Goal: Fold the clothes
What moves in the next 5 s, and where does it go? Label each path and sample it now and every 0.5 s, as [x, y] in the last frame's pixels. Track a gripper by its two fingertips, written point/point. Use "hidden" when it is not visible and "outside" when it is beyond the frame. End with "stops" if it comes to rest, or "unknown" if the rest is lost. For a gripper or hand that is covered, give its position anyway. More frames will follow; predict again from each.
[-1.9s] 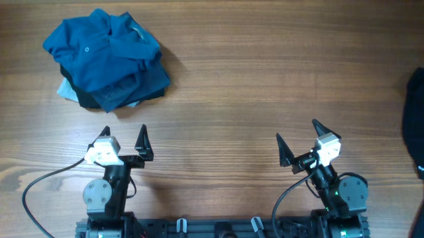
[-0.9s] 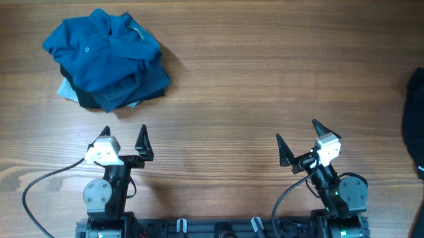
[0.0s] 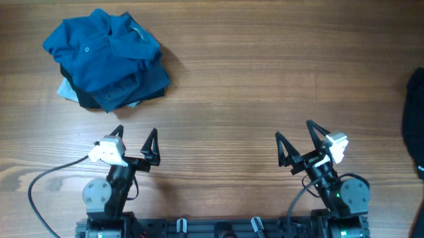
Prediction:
black shirt: [417, 122] [417, 122] [417, 122] [417, 121] [417, 121] [414, 122] [413, 120] [413, 120] [411, 121] [367, 120] [313, 102]
robot's left gripper: [122, 126]/[154, 129] [115, 113]/[147, 106] [123, 99]/[154, 89] [124, 100]/[155, 89] [127, 100]/[157, 90] [128, 100]/[157, 90] [126, 105]/[157, 95] stops
robot's right gripper: [278, 134]/[306, 122] [274, 111]/[302, 111] [322, 76]/[347, 89] [412, 74]/outside [413, 85]/outside [369, 58]/[369, 58] [286, 58]/[298, 63] [419, 75]/outside [402, 99]/[404, 101] [290, 72]/[290, 72] [217, 101]/[231, 94]

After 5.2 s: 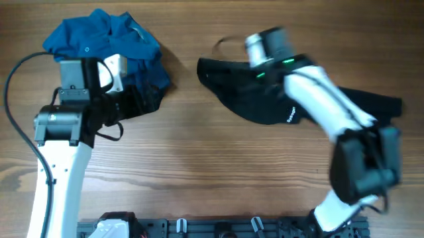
black shirt: [295, 96] [302, 96] [304, 91] [307, 88] stops
robot's left gripper: [131, 102]/[161, 94] [151, 99]/[183, 98] [149, 98]/[182, 96] [149, 94]/[182, 93] [149, 94]/[182, 93] [149, 94]/[182, 92] [149, 92]/[182, 91] [149, 93]/[182, 91] [149, 93]/[182, 91] [151, 89]/[183, 88] [177, 81]/[209, 84]
robot's right gripper: [240, 78]/[261, 74] [298, 83]/[310, 90] [285, 59]/[285, 59] [285, 48]/[285, 48] [288, 76]/[295, 79] [285, 53]/[285, 53] [294, 27]/[298, 32] [280, 58]/[289, 66] [281, 52]/[281, 52] [291, 30]/[295, 35] [278, 69]/[293, 73]

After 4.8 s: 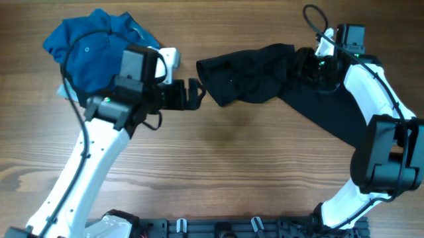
black shirt: [307, 89] [307, 89] [306, 94] [306, 95] [305, 95] [302, 95] [299, 94] [298, 94] [296, 94] stops
robot's left gripper: [172, 89]/[204, 91] [178, 82]/[207, 84] [172, 81]/[202, 82] [191, 83]/[215, 87] [232, 75]/[255, 84] [233, 78]/[233, 78] [216, 87]/[249, 98] [211, 86]/[245, 97] stops
robot's right gripper: [283, 64]/[296, 71] [268, 69]/[269, 69] [248, 49]/[248, 49] [244, 57]/[244, 57] [240, 56]/[240, 56] [239, 52]/[242, 54] [343, 90]/[354, 103] [340, 110]/[351, 123] [344, 114]/[351, 121] [346, 120]/[346, 120] [366, 102]/[366, 102]

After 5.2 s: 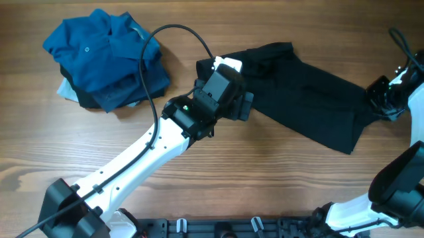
black shirt: [294, 93] [294, 93] [286, 84] [287, 85] [290, 89] [288, 87] [285, 83] [289, 89] stops
robot's left gripper: [212, 87]/[246, 97] [212, 87]/[246, 97] [215, 96]/[248, 107] [217, 98]/[247, 105] stops
robot's right gripper: [361, 97]/[370, 107] [343, 117]/[346, 120] [358, 102]/[358, 103] [365, 105]/[365, 105] [363, 107]/[368, 112] [353, 114]/[356, 119] [361, 87]/[362, 87] [369, 105]/[373, 109] [347, 101]/[354, 111] [349, 106]/[357, 116] [352, 114]/[352, 114]

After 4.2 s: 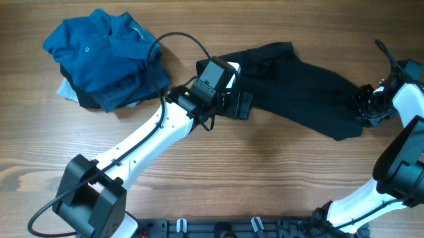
robot's left gripper: [220, 98]/[250, 105] [219, 98]/[250, 105] [220, 98]/[250, 105] [220, 97]/[250, 104] [220, 97]/[250, 104] [220, 97]/[250, 104] [220, 97]/[250, 104] [219, 106]/[245, 111] [211, 91]/[231, 101] [218, 101]/[220, 102] [217, 68]/[217, 68]
robot's right gripper: [345, 102]/[356, 117] [349, 108]/[356, 117] [354, 114]/[354, 115] [352, 96]/[360, 107] [342, 102]/[349, 113] [344, 112]/[344, 112] [363, 96]/[363, 96] [360, 96]/[360, 97] [360, 96]/[360, 97] [360, 96]/[360, 96] [372, 85]/[372, 85]

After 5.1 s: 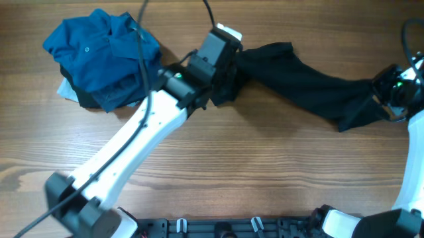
black shirt: [295, 85] [296, 85] [297, 85] [292, 84] [285, 92] [278, 100] [275, 103] [280, 101] [285, 99] stops
robot's left gripper: [214, 63]/[214, 63] [181, 18]/[181, 18] [157, 7]/[157, 7] outside [176, 13]/[209, 26] [182, 41]/[202, 48] [178, 42]/[203, 48] [171, 47]/[205, 55] [194, 65]/[217, 71] [191, 67]/[211, 69] [205, 80]/[208, 80]
robot's right gripper: [375, 81]/[376, 82] outside outside [415, 34]/[417, 36] [388, 48]/[402, 60] [306, 56]/[307, 56] [313, 67]/[314, 67] [370, 90]/[371, 91] [351, 63]/[359, 71] [343, 62]/[351, 70] [342, 64]/[350, 72]

